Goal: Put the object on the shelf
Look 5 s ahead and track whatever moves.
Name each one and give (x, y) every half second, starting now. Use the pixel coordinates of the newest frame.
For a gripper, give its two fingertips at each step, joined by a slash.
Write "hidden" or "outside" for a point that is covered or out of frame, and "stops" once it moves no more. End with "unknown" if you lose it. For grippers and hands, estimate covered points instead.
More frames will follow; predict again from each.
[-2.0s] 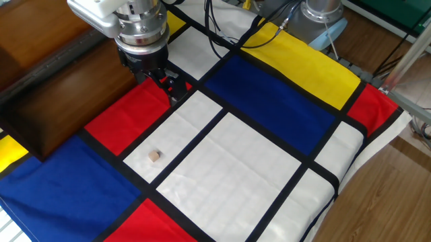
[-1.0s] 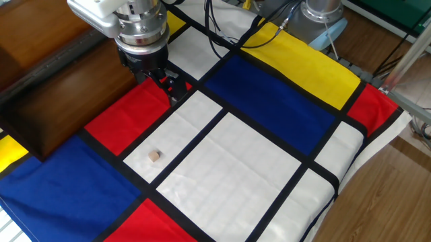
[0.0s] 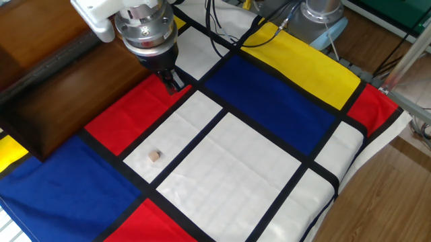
robot gripper: (173, 93)/(169, 91) (173, 94)/(169, 91) (170, 117)/(167, 114) (168, 137)/(165, 135) (171, 146)/(167, 144) (176, 155)/(172, 153) (181, 164)/(177, 161) (180, 167)/(176, 165) (178, 169)/(174, 166) (179, 169)/(175, 166) (184, 169)/(179, 166)

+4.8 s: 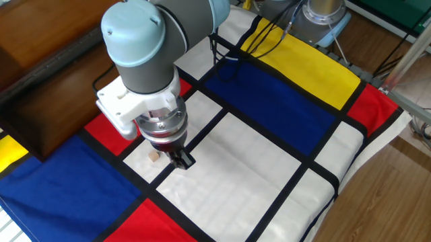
robot gripper: (181, 169)/(177, 166) (187, 169)/(183, 166) (192, 169)/(188, 165) (192, 169)/(188, 165) (193, 169)/(189, 165) (189, 164)/(185, 161) (189, 167)/(185, 164) (181, 189)/(176, 186) (179, 190)/(175, 186) (178, 185)/(174, 181) (175, 172)/(171, 168)

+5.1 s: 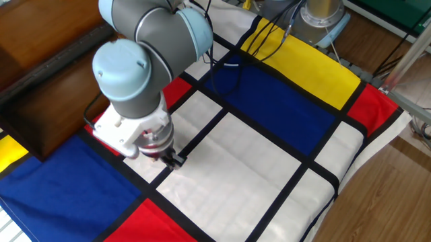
small wooden block: (154, 156) (154, 156) (154, 156) (154, 156) (154, 156) (153, 157) (152, 157) (154, 158) (156, 159) (153, 161) (148, 162)
robot gripper: (174, 169)/(170, 165) (169, 162)/(162, 157) (165, 158)/(157, 152) (163, 156)/(154, 150) (161, 159)/(152, 152) (160, 160)/(152, 153) (158, 160)/(151, 154) (160, 161)/(153, 155) (162, 162)/(155, 156) (159, 165)/(151, 158) (154, 166)/(146, 160)

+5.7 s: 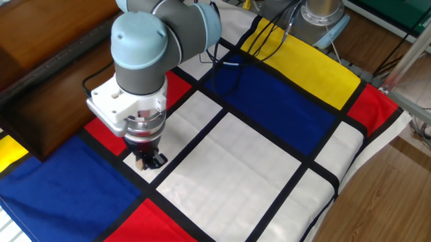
small wooden block: (141, 164) (145, 157) (151, 149) (145, 128) (135, 105) (134, 99) (131, 110) (127, 111) (128, 91) (126, 63) (120, 51)
robot gripper: (147, 168)/(139, 161) (152, 161)/(144, 155) (157, 153)/(150, 146) (151, 132)/(143, 125) (141, 108)/(134, 102) (140, 103)/(133, 96) (137, 112)/(129, 106) (133, 114)/(126, 108) (134, 94)/(127, 87) (132, 67)/(124, 59) (127, 54)/(119, 47)

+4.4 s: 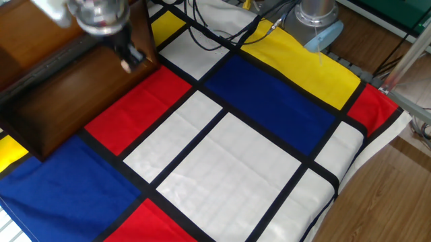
small wooden block: (127, 66) (121, 53) (116, 40) (112, 30) (102, 36) hidden hidden hidden hidden hidden (76, 5)
robot gripper: (133, 69)/(125, 62) (128, 57)/(120, 49) (123, 44)/(115, 36) (119, 34)/(110, 26) (109, 40)/(101, 32) outside outside outside outside outside (83, 10)/(75, 1)

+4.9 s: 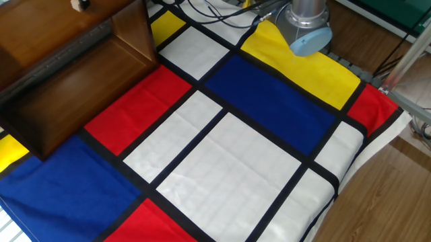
small wooden block: (76, 5) (75, 9) (77, 10) (78, 11) (77, 13) (67, 18) (63, 20) (63, 20) (63, 20) (65, 19) (69, 17)
robot gripper: (83, 9)/(75, 1) (82, 13)/(74, 5) (83, 14)/(75, 6) (85, 15)/(77, 7) (84, 17)/(76, 9) (73, 22)/(65, 14) (70, 24)/(62, 16) (69, 24)/(61, 16) (70, 24)/(61, 16) (72, 23)/(63, 15) (77, 22)/(68, 13)

